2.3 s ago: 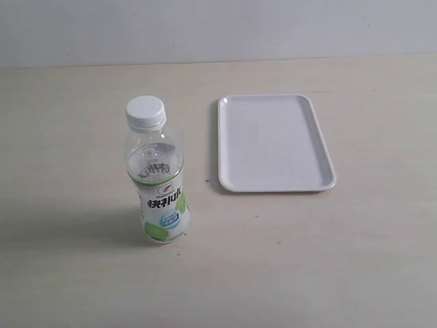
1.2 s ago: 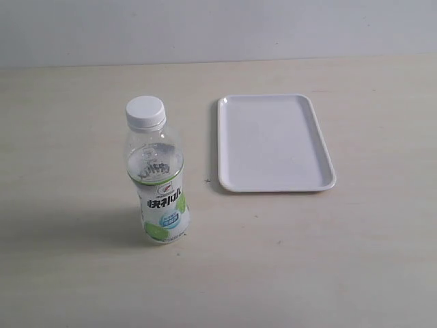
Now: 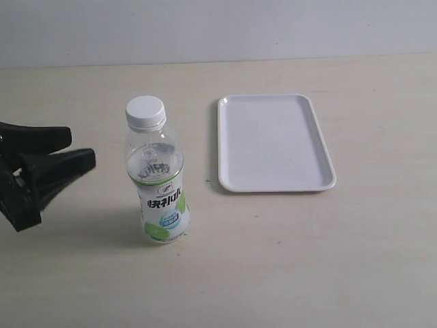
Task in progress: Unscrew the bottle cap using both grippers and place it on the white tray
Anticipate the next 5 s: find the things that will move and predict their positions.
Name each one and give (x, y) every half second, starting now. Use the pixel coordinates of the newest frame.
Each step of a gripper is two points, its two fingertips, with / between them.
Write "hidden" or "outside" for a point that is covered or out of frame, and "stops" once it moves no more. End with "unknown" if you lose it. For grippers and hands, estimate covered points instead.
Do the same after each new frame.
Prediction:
white bottle cap: (145, 111) (145, 111) (145, 111) (145, 111) (145, 111) (145, 111) (145, 111) (150, 109) (154, 108) (158, 108) (159, 110)
robot's left gripper: (79, 133)/(101, 159) (98, 154)/(123, 212) (112, 156)/(141, 211) (149, 158)/(172, 215) (162, 150)/(189, 204) (169, 150)/(195, 200) (179, 151)/(203, 204) (184, 162)/(198, 193) (182, 160)/(197, 192) (179, 160)/(193, 193) (179, 160)/(193, 195)
robot's right gripper: outside outside outside outside outside outside outside outside outside (408, 22)/(408, 22) (297, 37)/(298, 37)

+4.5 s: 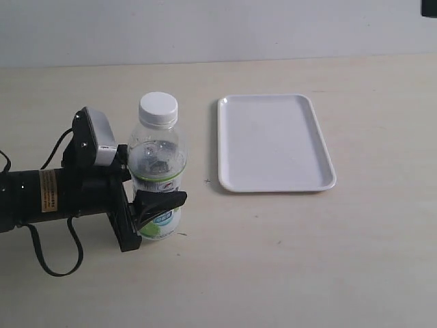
white bottle cap: (158, 108) (159, 110) (160, 112) (162, 115) stops
robot's right gripper: (408, 22)/(408, 22) (297, 37)/(298, 37) (173, 75)/(202, 68) (139, 136)/(192, 119) (118, 101)/(173, 88) (125, 111)/(178, 98) (135, 127)/(186, 112) (141, 129)/(180, 117) (142, 130)/(177, 117) (150, 136)/(172, 112) (157, 139)/(167, 110)

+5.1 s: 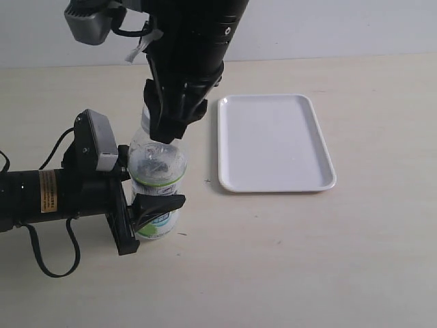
robot's right gripper: (158, 139)/(166, 110) (162, 140)/(162, 109) (162, 140)/(162, 109) (162, 150)/(162, 100) (122, 131)/(171, 103) (124, 123)/(183, 106) (131, 121)/(177, 108) (130, 123)/(174, 107) (133, 117)/(176, 99) (137, 133)/(181, 113) (146, 129)/(178, 114)

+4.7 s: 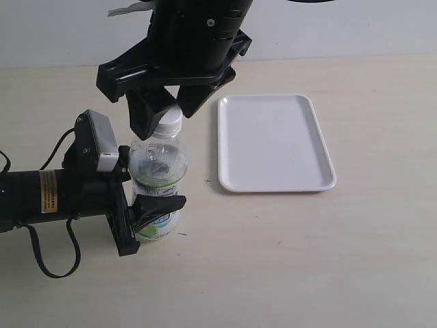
white bottle cap: (163, 116) (163, 116) (163, 116) (163, 116) (164, 117) (168, 105) (174, 85) (188, 71) (231, 82) (274, 92) (280, 118)
robot's right gripper: (137, 133)/(181, 113) (146, 129)/(178, 114) (155, 135)/(172, 109) (166, 138)/(162, 105) (175, 137)/(156, 105) (182, 129)/(153, 99) (188, 119)/(151, 95) (209, 53)/(182, 12) (309, 2)/outside (273, 98)/(294, 86) (266, 131)/(286, 121)

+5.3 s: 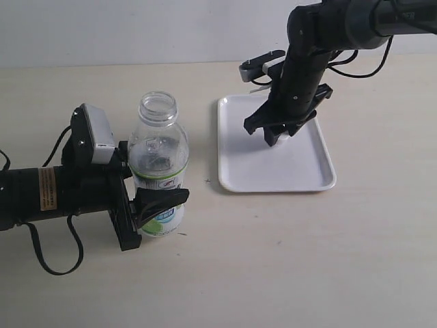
robot's left gripper: (182, 157)/(195, 191) (182, 157)/(195, 191) (182, 157)/(195, 191) (179, 162)/(192, 196) (178, 161)/(192, 195) (173, 157)/(191, 201) (156, 163)/(177, 211) (130, 198)/(136, 207) (77, 155)/(78, 155) outside outside
robot's right gripper: (267, 146)/(286, 136) (267, 151)/(286, 141) (261, 154)/(294, 137) (281, 107)/(316, 84) (282, 90)/(319, 67) (282, 93)/(319, 71) (280, 84)/(318, 62) (282, 66)/(303, 57) (293, 86)/(314, 79) (284, 68)/(306, 61) (282, 64)/(304, 57)

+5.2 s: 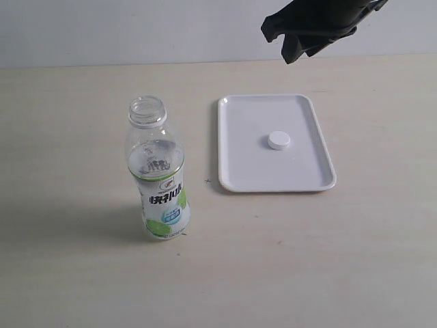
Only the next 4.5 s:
robot's right gripper: (282, 64)/(304, 57) (282, 64)/(304, 57) (282, 64)/(304, 57) (283, 66)/(304, 57) (360, 89)/(388, 76) outside outside outside stops

